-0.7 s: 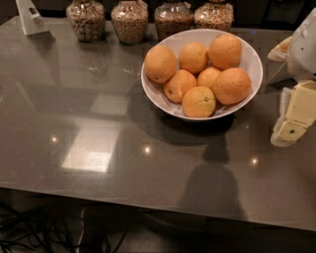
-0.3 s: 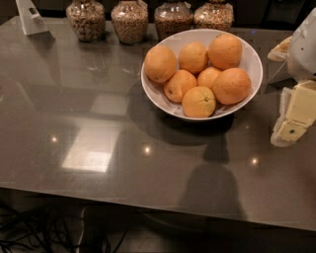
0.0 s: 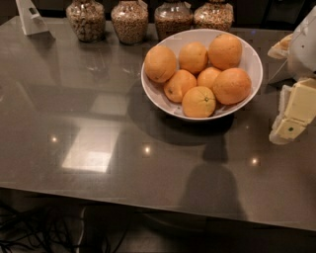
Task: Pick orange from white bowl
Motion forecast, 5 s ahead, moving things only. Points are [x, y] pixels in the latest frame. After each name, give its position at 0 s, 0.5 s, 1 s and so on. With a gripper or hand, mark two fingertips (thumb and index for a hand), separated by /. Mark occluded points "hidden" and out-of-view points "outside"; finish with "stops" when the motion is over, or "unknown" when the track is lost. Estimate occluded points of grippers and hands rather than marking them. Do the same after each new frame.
robot gripper: [275, 140]/[270, 53] [256, 119]/[264, 40] [237, 98]/[258, 29] [232, 101]/[255, 36] [227, 104]/[250, 45] [221, 108]/[245, 55] [216, 110]/[239, 63] [215, 109]/[235, 69] [217, 102]/[234, 72] [217, 102]/[235, 71] [219, 97]/[237, 65]
human hand on the left: outside outside outside outside outside [247, 7]/[246, 12] [252, 6]/[251, 12] [256, 6]/[255, 14] [256, 11]/[253, 20] [246, 11]/[243, 20] [245, 13]/[240, 21]
human hand on the right: outside outside outside outside outside outside outside [257, 3]/[251, 13] [256, 8]/[250, 22] [247, 10]/[243, 22] [248, 12]/[242, 24]

